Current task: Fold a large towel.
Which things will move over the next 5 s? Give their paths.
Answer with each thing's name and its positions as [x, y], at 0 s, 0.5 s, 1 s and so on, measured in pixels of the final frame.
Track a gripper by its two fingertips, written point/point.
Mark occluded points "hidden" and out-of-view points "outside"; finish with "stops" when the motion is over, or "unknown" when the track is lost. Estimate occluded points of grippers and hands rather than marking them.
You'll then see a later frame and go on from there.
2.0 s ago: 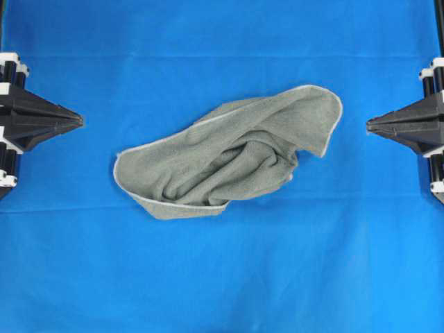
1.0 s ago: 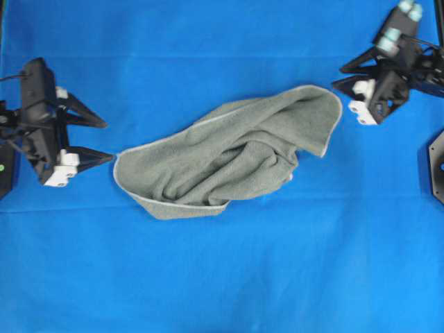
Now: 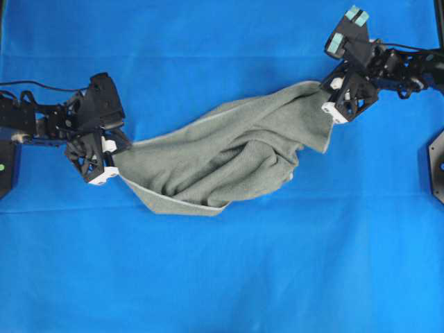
grey-green towel: [225, 149] [233, 136] [244, 84] [241, 32] [226, 96] [239, 170] [236, 134] [252, 66] [250, 84] [249, 106] [249, 123]
robot's left gripper: [124, 147]/[126, 152] [127, 121]/[128, 127] [131, 19]/[134, 27] outside [50, 67]/[47, 78] outside outside outside [132, 68]/[134, 73] [132, 155]/[133, 161] [134, 167]/[134, 173]
robot's right gripper: [322, 93]/[328, 83] [340, 51]/[347, 39] outside outside [434, 57]/[435, 33] outside outside outside [363, 57]/[373, 45] [363, 155]/[368, 144] [359, 178]/[366, 161]

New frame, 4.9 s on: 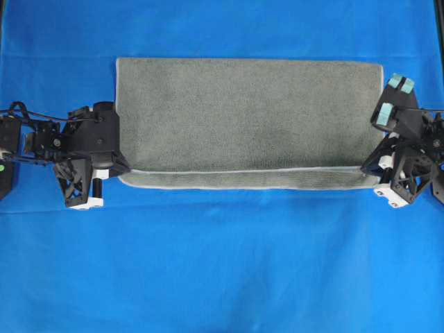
grey-green towel: [249, 123] [249, 123] [249, 123] [249, 123] [248, 123] [245, 123] [254, 111] [274, 114] [315, 127] [356, 131] [314, 141]
robot's left gripper: [132, 167]/[132, 173] [138, 146]/[136, 193] [142, 54]/[152, 96] [140, 49]/[154, 82] [146, 78]/[148, 84] [133, 84]/[135, 91] [130, 119]/[131, 127] [203, 244]/[202, 254] [330, 283]/[330, 294] [398, 302]/[399, 313] [282, 274]/[284, 281]
robot's right gripper: [361, 174]/[366, 163] [359, 179]/[374, 143] [360, 83]/[388, 53] [354, 78]/[380, 50] [355, 75]/[363, 66] [358, 76]/[367, 64] [355, 70]/[363, 57] outside outside outside outside

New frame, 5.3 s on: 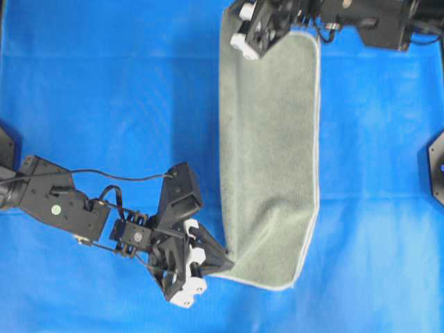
grey-green towel: [268, 151] [258, 153] [248, 155] [245, 155] [245, 155] [245, 155] [245, 154] [246, 144] [249, 116] [250, 144] [249, 172]
robot's left gripper: [228, 270]/[230, 277] [217, 263]/[225, 291] [182, 243]/[187, 285] [168, 181]/[159, 229] [179, 84]/[187, 124] [180, 31]/[201, 55] [195, 33]/[211, 48] [202, 34]/[206, 38] outside [197, 85]/[198, 92] [193, 199]/[192, 206]
robot's right gripper: [230, 8]/outside [218, 16]/outside [253, 16]/outside [340, 106]/[350, 55] [331, 81]/[348, 41] [298, 54]/[319, 25] [294, 51]/[314, 23] [299, 43]/[306, 32] outside [326, 60]/[333, 44] [326, 181]/[328, 166]

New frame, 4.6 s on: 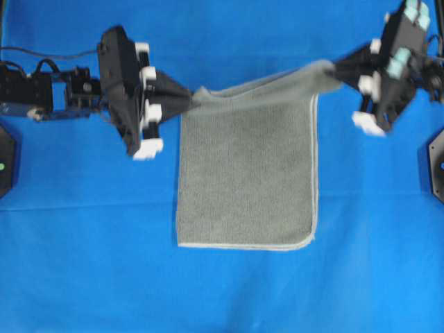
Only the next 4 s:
grey-green towel: [250, 149] [249, 176] [248, 180] stops
robot's left gripper: [196, 106]/[197, 113] [192, 205]/[191, 212] [188, 212]/[187, 225] [186, 224]/[177, 262] [160, 221]/[143, 267] [66, 149]/[48, 202] [45, 127]/[35, 175] [54, 130]/[46, 174] [54, 127]/[47, 171]
robot's right gripper: [329, 79]/[334, 64] [323, 189]/[325, 175] [303, 208]/[305, 189] [306, 266]/[302, 222] [339, 250]/[329, 197] [418, 175]/[412, 116] [414, 142]/[417, 92] [398, 131]/[407, 87] [397, 131]/[407, 86]

